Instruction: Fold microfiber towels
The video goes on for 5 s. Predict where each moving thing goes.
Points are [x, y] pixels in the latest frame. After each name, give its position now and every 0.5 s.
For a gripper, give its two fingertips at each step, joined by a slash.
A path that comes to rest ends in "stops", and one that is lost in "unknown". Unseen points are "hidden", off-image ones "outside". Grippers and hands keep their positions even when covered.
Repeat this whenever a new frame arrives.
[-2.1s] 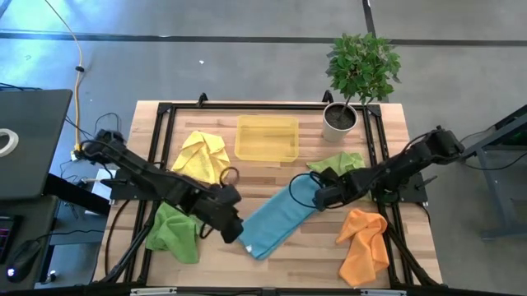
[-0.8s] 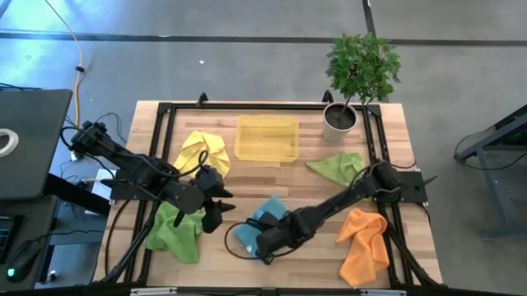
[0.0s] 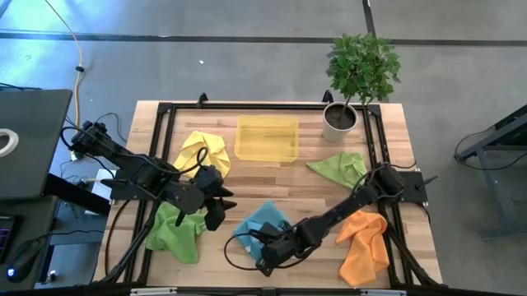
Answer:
robot's left gripper: [233, 195]/[237, 204] [233, 196]/[237, 205] [228, 210]/[230, 219] [238, 216]/[239, 225] [261, 226]/[262, 235] [256, 240]/[255, 249] [248, 239]/[247, 246] [263, 229]/[263, 236] [248, 240]/[246, 246] [235, 239]/[234, 246] [245, 228]/[245, 235]
robot's right gripper: [261, 249]/[261, 249] [265, 252]/[269, 244] [291, 222]/[294, 212] [277, 240]/[278, 231] [278, 238]/[280, 230] [278, 238]/[280, 229] [276, 237]/[278, 229] [274, 235]/[276, 227] [274, 233]/[277, 225] [274, 234]/[277, 226] [280, 218]/[285, 212]

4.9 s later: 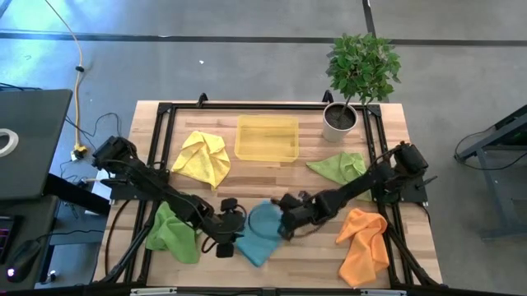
blue microfiber towel: [261, 233] [261, 233] [261, 233] [254, 218] [244, 200] [245, 162] [253, 134] [261, 133] [267, 139] [270, 140] [272, 141]
robot's left gripper: [245, 229]/[245, 236] [247, 229]/[247, 236] [246, 231]/[247, 238] [243, 236]/[244, 243] [234, 208]/[234, 215] [220, 164]/[221, 171] [213, 145]/[216, 152] [208, 134]/[210, 141] [186, 118]/[189, 125] [184, 119]/[186, 126] [200, 149]/[202, 155]
robot's right gripper: [281, 219]/[286, 212] [274, 214]/[280, 206] [273, 221]/[277, 214] [274, 215]/[274, 215] [252, 197]/[252, 197] [250, 140]/[250, 140] [263, 114]/[263, 114] [273, 123]/[273, 123] [281, 133]/[281, 133] [278, 134]/[286, 133] [270, 132]/[277, 127]

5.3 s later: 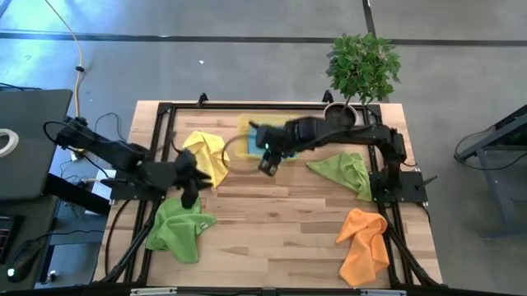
yellow microfiber towel: [203, 159] [203, 159] [203, 159] [203, 159] [210, 165] [219, 176] [230, 188] [232, 182] [241, 188] [258, 193] [268, 196]
robot's left gripper: [212, 180]/[214, 186] [211, 182]/[210, 189] [214, 183]/[212, 189] [211, 179]/[210, 185] [216, 178]/[216, 179] [222, 171]/[222, 171] [219, 163]/[219, 163] [227, 173]/[227, 173] [242, 172]/[242, 172] [264, 180]/[264, 180] [237, 186]/[237, 186]
robot's right gripper: [268, 158]/[273, 150] [271, 183]/[275, 173] [271, 183]/[275, 174] [271, 176]/[275, 167] [270, 174]/[274, 165] [270, 177]/[272, 166] [247, 207]/[247, 196] [248, 211]/[250, 202] [246, 208]/[250, 198] [261, 198]/[266, 189] [287, 198]/[292, 189]

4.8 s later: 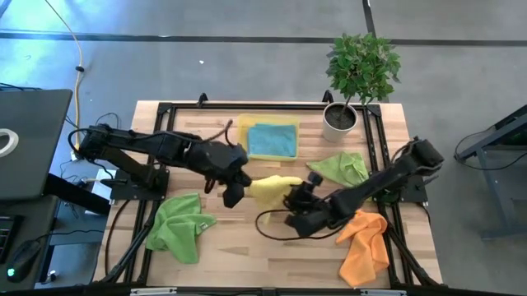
yellow microfiber towel: [273, 195] [259, 197] [248, 199] [246, 198] [246, 199] [251, 203] [254, 207] [254, 209] [255, 210] [256, 210] [258, 194]
robot's left gripper: [253, 185]/[253, 185] [227, 190]/[228, 190] [210, 192]/[210, 199] [204, 208]/[203, 216] [205, 211]/[204, 219] [211, 215]/[210, 223] [222, 219]/[221, 226] [216, 216]/[215, 223] [217, 222]/[217, 223] [221, 220]/[221, 221] [221, 171]/[221, 171]
robot's right gripper: [285, 194]/[290, 185] [283, 208]/[288, 199] [272, 224]/[275, 215] [265, 236]/[264, 226] [265, 226]/[265, 219] [272, 229]/[272, 228] [275, 232]/[275, 232] [276, 233]/[276, 233] [276, 233]/[276, 233] [285, 212]/[285, 212] [298, 173]/[298, 173]

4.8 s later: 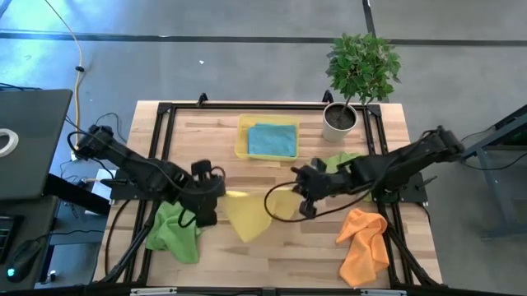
yellow microfiber towel: [256, 210] [261, 171] [264, 180] [266, 210] [268, 213] [268, 212] [268, 210] [268, 210] [267, 210] [267, 209] [272, 208]
robot's left gripper: [221, 193]/[221, 193] [222, 150]/[222, 150] [225, 193]/[225, 193] [220, 242]/[220, 242] [230, 217]/[230, 217] [235, 199]/[235, 199] [237, 194]/[237, 194] [240, 192]/[240, 192] [235, 182]/[235, 188] [237, 194]/[233, 202] [234, 200]/[232, 208]
robot's right gripper: [293, 188]/[293, 188] [301, 152]/[301, 152] [303, 199]/[303, 199] [295, 243]/[295, 243] [300, 223]/[300, 223] [297, 206]/[297, 206] [297, 204]/[297, 203] [301, 202]/[303, 196] [301, 204]/[304, 198] [301, 212]/[306, 207] [302, 215]/[307, 213]

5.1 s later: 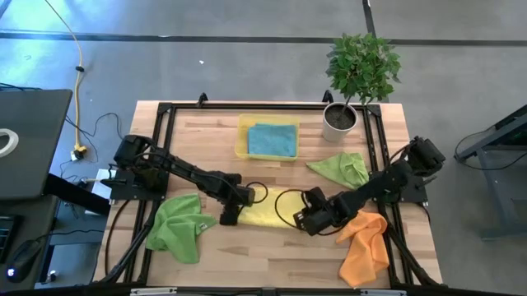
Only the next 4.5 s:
yellow microfiber towel: [273, 208] [277, 211] [278, 211] [279, 211] [281, 211] [282, 211] [283, 211] [280, 211] [272, 213] [261, 213]
robot's left gripper: [237, 203]/[236, 211] [244, 212]/[244, 219] [249, 212]/[249, 220] [259, 209]/[258, 217] [266, 199]/[265, 207] [241, 187]/[241, 196] [218, 181]/[217, 190] [193, 160]/[192, 169] [190, 153]/[189, 163] [190, 153]/[189, 163]
robot's right gripper: [302, 212]/[308, 210] [309, 203]/[314, 201] [307, 213]/[314, 210] [309, 211]/[314, 209] [318, 209]/[318, 209] [328, 205]/[328, 205] [301, 212]/[301, 212] [272, 218]/[272, 218] [264, 220]/[264, 220] [256, 219]/[257, 219]

